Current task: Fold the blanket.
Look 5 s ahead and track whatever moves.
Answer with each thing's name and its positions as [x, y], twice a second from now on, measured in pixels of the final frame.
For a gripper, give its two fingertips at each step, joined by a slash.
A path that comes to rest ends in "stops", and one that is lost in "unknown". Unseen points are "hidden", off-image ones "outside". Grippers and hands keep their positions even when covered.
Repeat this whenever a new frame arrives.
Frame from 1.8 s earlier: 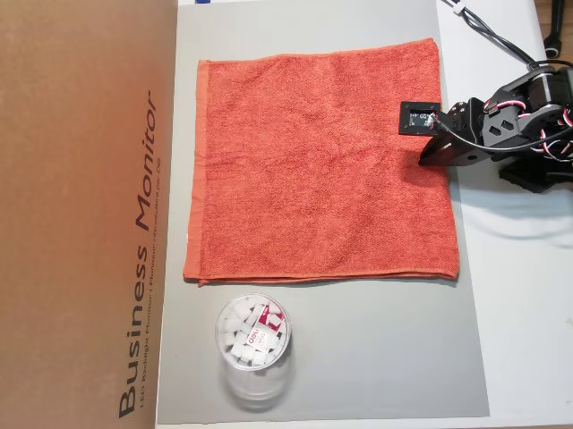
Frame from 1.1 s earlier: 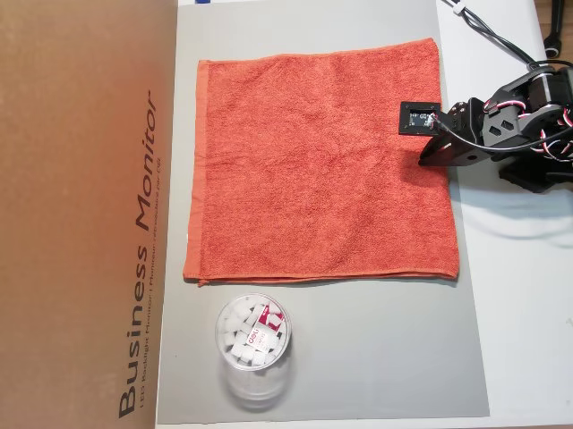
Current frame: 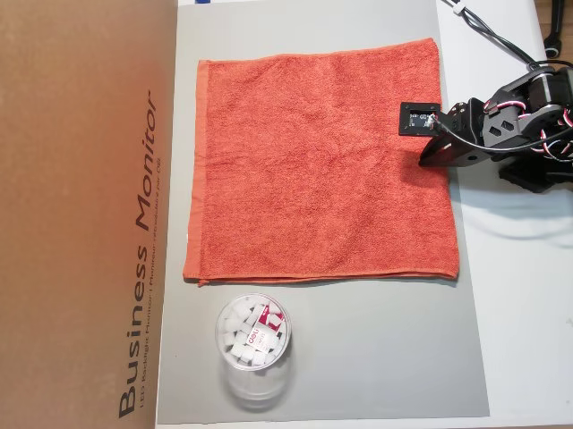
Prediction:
gripper: [420, 162]/[420, 162] [425, 154]/[425, 154] [419, 132]/[419, 132] [419, 93]/[419, 93] [456, 57]/[456, 57] [484, 22]/[484, 22] [483, 1]/[483, 1] outside [457, 0]/outside [435, 17]/[460, 1] [434, 36]/[456, 18]

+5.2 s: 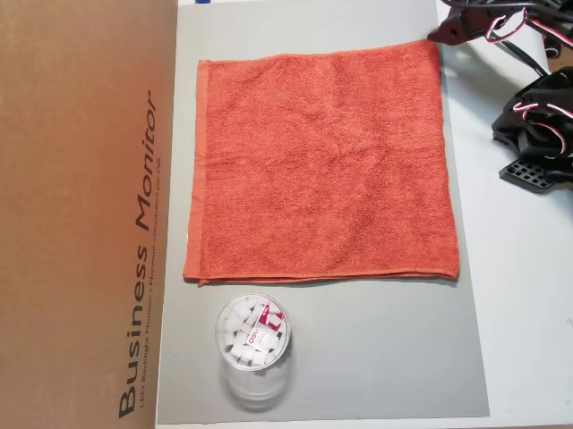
orange towel: [321, 164] [321, 164] [321, 164] [321, 164] [321, 164] [321, 164] [324, 159] [326, 156] [327, 154] [326, 153] [322, 155]
gripper: [428, 36]/[450, 18] [419, 47]/[439, 28] [418, 64]/[436, 45] [412, 65]/[430, 47] [411, 64]/[418, 56] [412, 63]/[412, 63] [408, 45]/[408, 45] [407, 35]/[407, 35] [406, 32]/[406, 32] [385, 26]/[385, 26] [362, 17]/[362, 17]

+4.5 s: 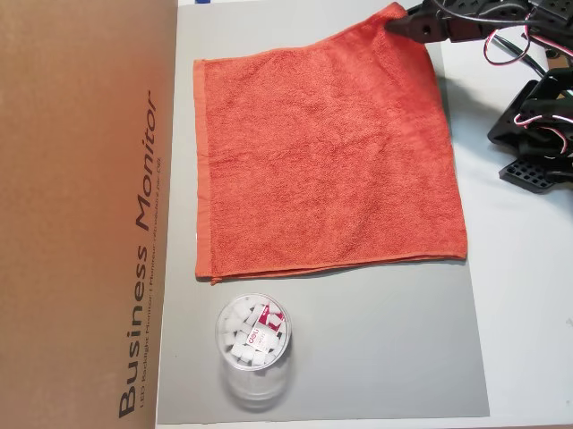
orange towel: [326, 153] [322, 155] [318, 158] [311, 168] [303, 179] [299, 184] [295, 188] [294, 189] [292, 190] [288, 195] [288, 195]
gripper: [385, 26]/[385, 26] [362, 17]/[362, 17] [340, 25]/[340, 25] [294, 54]/[294, 54] [271, 101]/[271, 101] [252, 147]/[252, 147] [235, 186]/[235, 186] [227, 224]/[227, 224] [220, 239]/[220, 239] [215, 248]/[215, 248] [219, 252]/[215, 243]

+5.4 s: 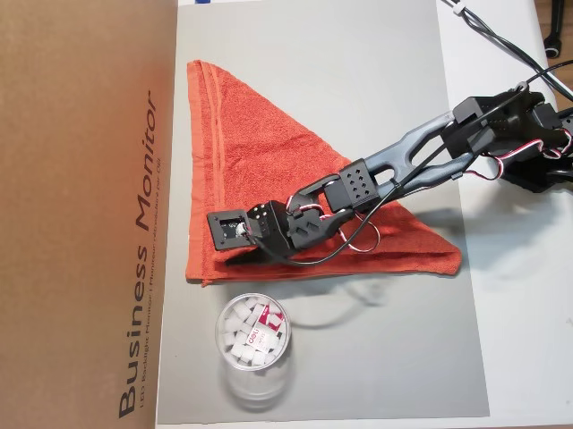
gripper: [221, 262]/[217, 250] [223, 263]/[216, 252] [228, 275]/[220, 264] [227, 255]/[218, 244] [242, 216]/[231, 196] [299, 184]/[276, 139] [365, 156]/[335, 124] [413, 167]/[377, 149] [451, 190]/[411, 187] [469, 199]/[430, 205] [463, 214]/[427, 224]

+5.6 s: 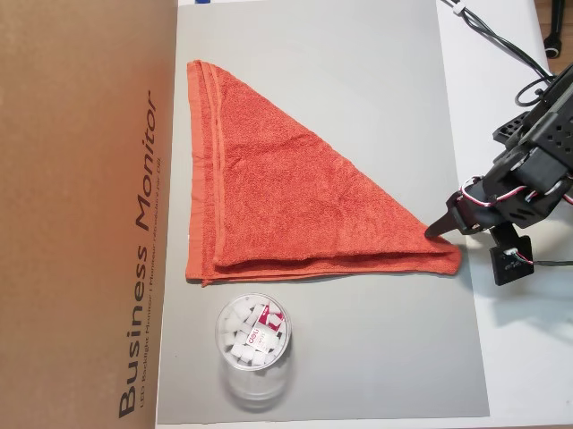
orange towel: [288, 195] [288, 195] [288, 195] [287, 196] [287, 196] [287, 196] [288, 195] [289, 194] [287, 193] [285, 192] [277, 188]
gripper: [465, 222]/[430, 236] [449, 238]/[425, 247] [443, 244]/[421, 252] [439, 249]/[426, 254] [436, 254]/[425, 258] [449, 262]/[426, 269] [450, 258]/[436, 262] [446, 255]/[446, 255] [442, 257]/[442, 257] [426, 249]/[426, 249] [382, 220]/[382, 220]

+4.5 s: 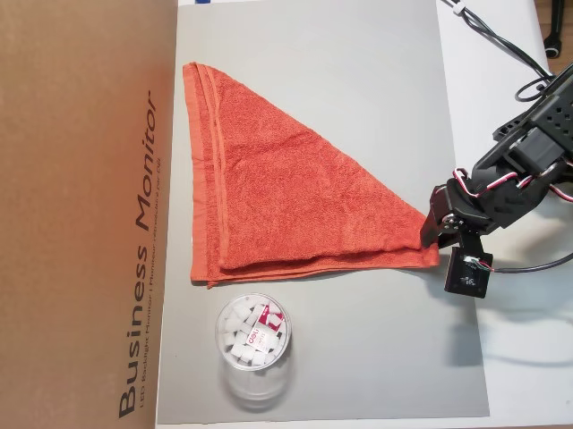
orange towel: [285, 192] [277, 188] [270, 180] [262, 170] [256, 159] [252, 150] [247, 145] [242, 139] [239, 135] [238, 131] [235, 123]
gripper: [426, 249]/[426, 249] [382, 220]/[382, 220] [352, 179]/[352, 179] [333, 121]/[333, 121] [293, 67]/[293, 67] [261, 27]/[261, 26] [228, 19]/[228, 19] [206, 9]/[206, 9] [201, 19]/[201, 19] [205, 17]/[205, 17] outside

